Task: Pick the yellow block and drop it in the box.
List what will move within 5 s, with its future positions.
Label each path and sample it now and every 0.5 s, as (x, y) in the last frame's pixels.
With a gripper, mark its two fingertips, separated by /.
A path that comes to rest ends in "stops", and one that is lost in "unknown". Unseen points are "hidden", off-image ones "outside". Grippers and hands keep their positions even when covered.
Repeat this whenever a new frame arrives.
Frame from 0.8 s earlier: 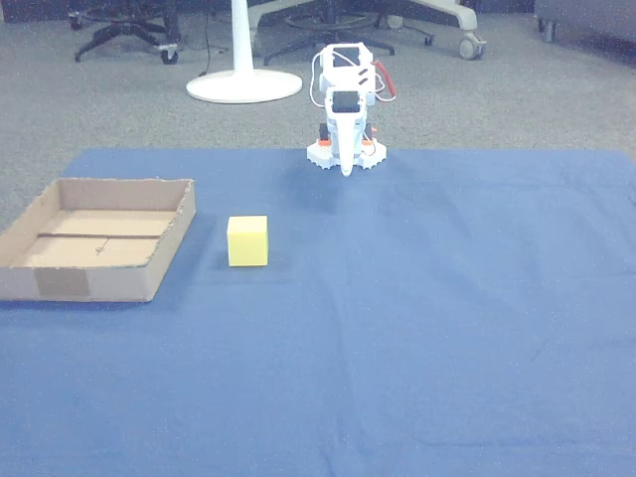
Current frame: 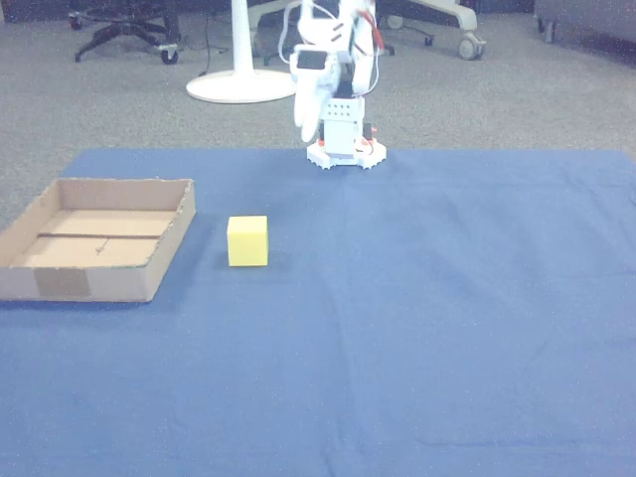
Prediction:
yellow block: (247, 241) (248, 241) (249, 241) (224, 167) (158, 117) (115, 185) (127, 232) stops
white robot gripper: (299, 124)/(306, 139) (280, 177)/(284, 178) (261, 229)/(261, 218) (226, 172)/(228, 162) (155, 115)/(169, 115) (106, 172)/(131, 175) (213, 126)/(228, 129) (320, 132)/(323, 133) (348, 173)/(348, 171) stops

